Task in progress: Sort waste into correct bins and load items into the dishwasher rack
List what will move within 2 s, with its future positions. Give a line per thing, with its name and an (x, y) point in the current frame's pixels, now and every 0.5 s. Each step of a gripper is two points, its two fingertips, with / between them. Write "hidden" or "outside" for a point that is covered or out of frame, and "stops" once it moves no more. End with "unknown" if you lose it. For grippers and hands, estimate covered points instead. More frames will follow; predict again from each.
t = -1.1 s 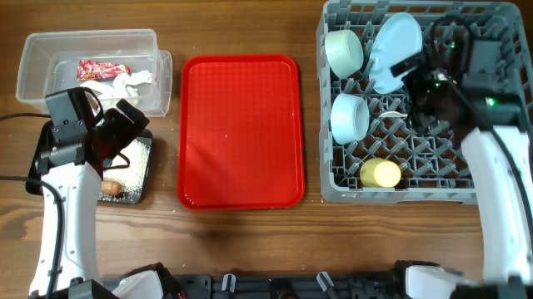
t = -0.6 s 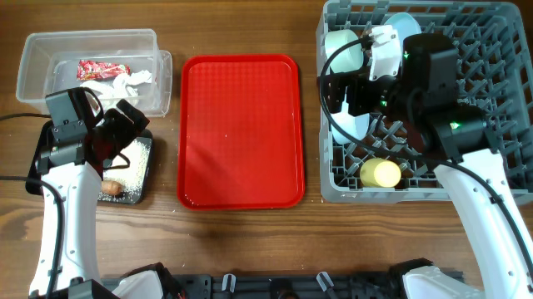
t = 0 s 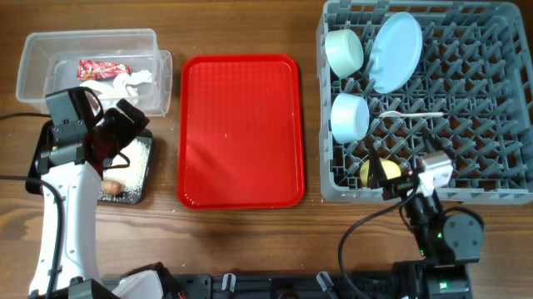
robot's left gripper: (114, 145)/(141, 115) (114, 145)/(142, 115) (114, 146)/(142, 116) (130, 150)/(168, 140) (131, 162)/(170, 155)
robot's right gripper: (372, 142)/(422, 129) (361, 160)/(406, 147) stops

